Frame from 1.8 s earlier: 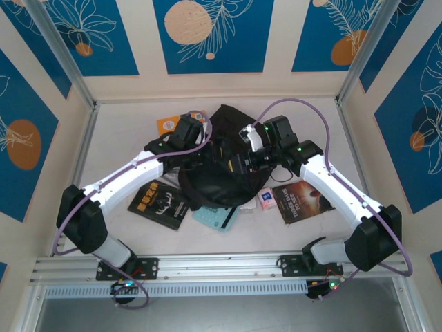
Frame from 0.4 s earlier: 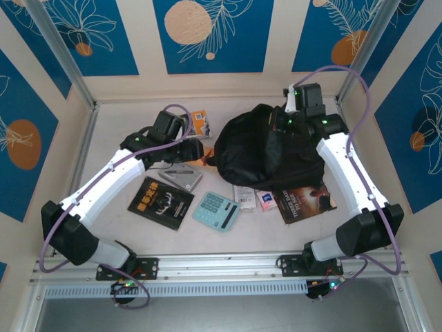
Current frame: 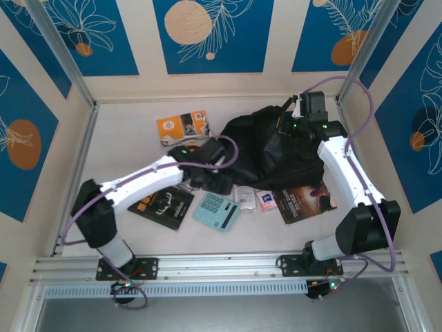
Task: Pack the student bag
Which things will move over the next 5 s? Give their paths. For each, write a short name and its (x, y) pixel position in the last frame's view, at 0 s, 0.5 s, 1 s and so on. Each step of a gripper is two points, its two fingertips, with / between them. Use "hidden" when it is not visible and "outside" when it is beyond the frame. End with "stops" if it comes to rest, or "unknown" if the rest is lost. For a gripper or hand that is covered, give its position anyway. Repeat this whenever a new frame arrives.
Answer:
light blue calculator: (216, 212) (216, 212) (216, 212) (215, 211) (210, 208) (205, 198) (206, 170) (224, 148) (248, 143) hidden hidden
left gripper: (231, 187)/(221, 190) (248, 213)/(227, 210) (243, 219)/(221, 209) (240, 222)/(220, 212) (235, 222)/(220, 213) (226, 213)/(215, 206) (211, 184)/(205, 181) (223, 153)/(220, 155) (244, 139)/(241, 145) (255, 140)/(251, 148) (263, 142)/(260, 153)
right gripper: (278, 122)/(279, 128) (285, 123)/(285, 129) (286, 124)/(287, 130) (287, 125)/(287, 131) (287, 125)/(287, 130) (286, 123)/(286, 128) (281, 119)/(282, 124) (277, 114)/(278, 120) (276, 111)/(277, 117) stops

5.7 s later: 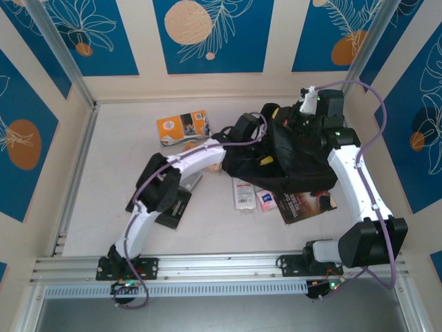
pink tissue pack: (267, 199) (267, 199) (267, 199) hidden (267, 200) hidden hidden (238, 206) (237, 208) (236, 208) (231, 206)
clear stationery case with white label: (244, 187) (244, 187) (244, 187) (244, 187) (244, 187) (241, 187) (236, 186) (232, 184) stops
left gripper: (274, 146)/(272, 159) (248, 152)/(244, 159) (246, 205)/(236, 204) (273, 210)/(261, 205) (277, 209)/(263, 203) (268, 211)/(257, 204) (254, 216)/(246, 206) (250, 217)/(238, 208) (251, 208)/(232, 204) (248, 206)/(228, 202) (240, 206)/(226, 200)
right gripper: (274, 113)/(276, 118) (279, 116)/(280, 122) (279, 118)/(280, 123) (285, 118)/(286, 124) (289, 118)/(290, 124) (289, 118)/(290, 123) (289, 117)/(290, 123) (288, 116)/(290, 122) (286, 118)/(287, 123) stops

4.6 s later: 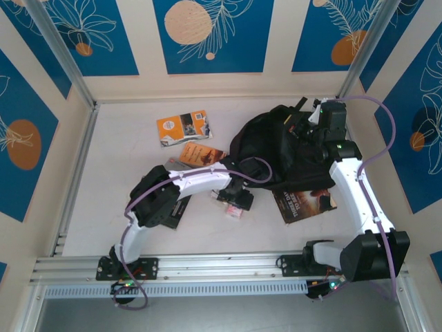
pink tissue pack: (235, 208) (230, 205) (224, 196) (233, 167) (254, 157) (274, 147) (274, 150) hidden hidden hidden hidden
left gripper: (247, 206)/(228, 202) (238, 206)/(225, 200) (233, 196)/(221, 190) (244, 160)/(236, 166) (259, 149)/(253, 156) (275, 138)/(269, 147) (265, 141)/(252, 151) (252, 142)/(243, 152) (216, 148)/(207, 160) (197, 157)/(177, 177) (191, 160)/(168, 184)
right gripper: (285, 120)/(287, 125) (285, 120)/(287, 126) (285, 121)/(286, 127) (278, 120)/(280, 126) (278, 116)/(281, 122) (278, 111)/(282, 119) (276, 119)/(280, 125) (270, 129)/(273, 135) (270, 133)/(272, 139) stops

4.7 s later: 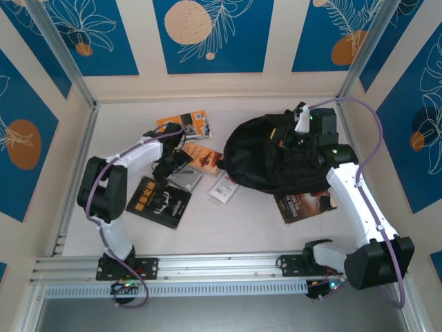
grey notebook with pen picture: (180, 175) (184, 174) (183, 173) (185, 157) (222, 146) (251, 149) (249, 157) stops
left gripper: (189, 160)/(165, 184) (192, 160)/(170, 183) (190, 159)/(171, 181) (190, 143)/(171, 161) (230, 131)/(209, 144) (260, 134)/(239, 144) (258, 145)/(238, 153) (260, 145)/(236, 154) (251, 142)/(234, 151) (230, 164)/(215, 168) (218, 185)/(198, 184)
right gripper: (271, 133)/(274, 139) (271, 133)/(274, 139) (271, 133)/(274, 139) (272, 133)/(274, 139) (273, 132)/(275, 138) (274, 130)/(276, 136) (274, 129)/(276, 135) (274, 129)/(276, 135) (275, 130)/(277, 135) (279, 128)/(281, 134) (292, 120)/(294, 125)

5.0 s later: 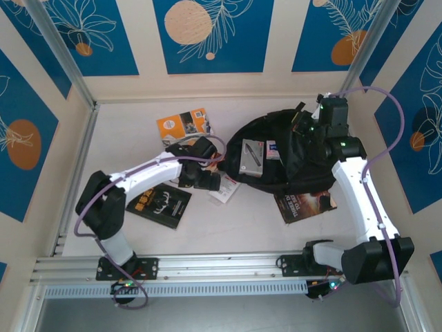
black backpack: (280, 153) (286, 150) (290, 149) (289, 150) (288, 151) (288, 151) (289, 150) (289, 150) (286, 149) (283, 150) (281, 151)
pink tissue pack: (274, 150) (277, 147) (285, 143) (284, 144) hidden hidden hidden hidden hidden hidden hidden
grey notebook with pen picture: (251, 158) (256, 153) (265, 145) (264, 147) (262, 149) (260, 150) hidden hidden hidden hidden hidden
clear stationery case with white label: (231, 182) (231, 182) (231, 182) (229, 184) (223, 190) (215, 199) (213, 205) (215, 207) (217, 207) (217, 202) (217, 193)
left gripper: (218, 185)/(198, 184) (222, 185)/(202, 184) (238, 191)/(215, 185) (235, 194)/(214, 187) (227, 201)/(209, 195) (218, 212)/(201, 207) (214, 218)/(199, 214) (214, 219)/(199, 216) (216, 220)/(200, 218) (216, 213)/(197, 215) (213, 201)/(187, 211)
right gripper: (292, 120)/(294, 125) (296, 116)/(297, 122) (298, 117)/(298, 122) (296, 118)/(297, 123) (287, 121)/(289, 128) (262, 135)/(265, 144) (246, 164)/(249, 173) (236, 186)/(244, 197) (230, 187)/(238, 199) (227, 183)/(233, 191) (226, 175)/(231, 180)

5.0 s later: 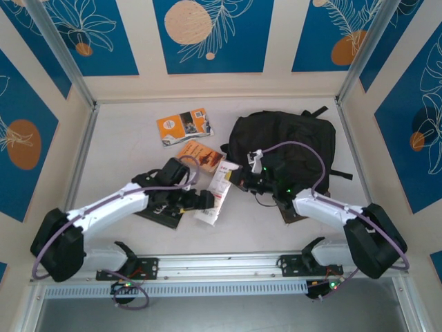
clear stationery case with white label: (217, 193) (222, 173) (222, 164) (221, 164) (201, 167) (178, 177) (177, 180) (177, 180) (177, 180) (177, 182) (180, 186)
left gripper: (213, 201)/(187, 211) (206, 185)/(192, 201) (203, 175)/(195, 193) (203, 174)/(198, 184) (188, 176)/(185, 182) (172, 183)/(169, 189) (173, 186)/(169, 192) (172, 185)/(168, 191) (171, 185)/(168, 191) (171, 187)/(168, 192) (175, 188)/(171, 193)
right gripper: (226, 175)/(231, 180) (233, 160)/(237, 166) (234, 153)/(237, 159) (234, 153)/(236, 160) (242, 144)/(247, 152) (245, 132)/(254, 141) (226, 126)/(238, 134) (222, 126)/(233, 133) (224, 127)/(233, 133) (229, 128)/(234, 131) (240, 135)/(245, 137)

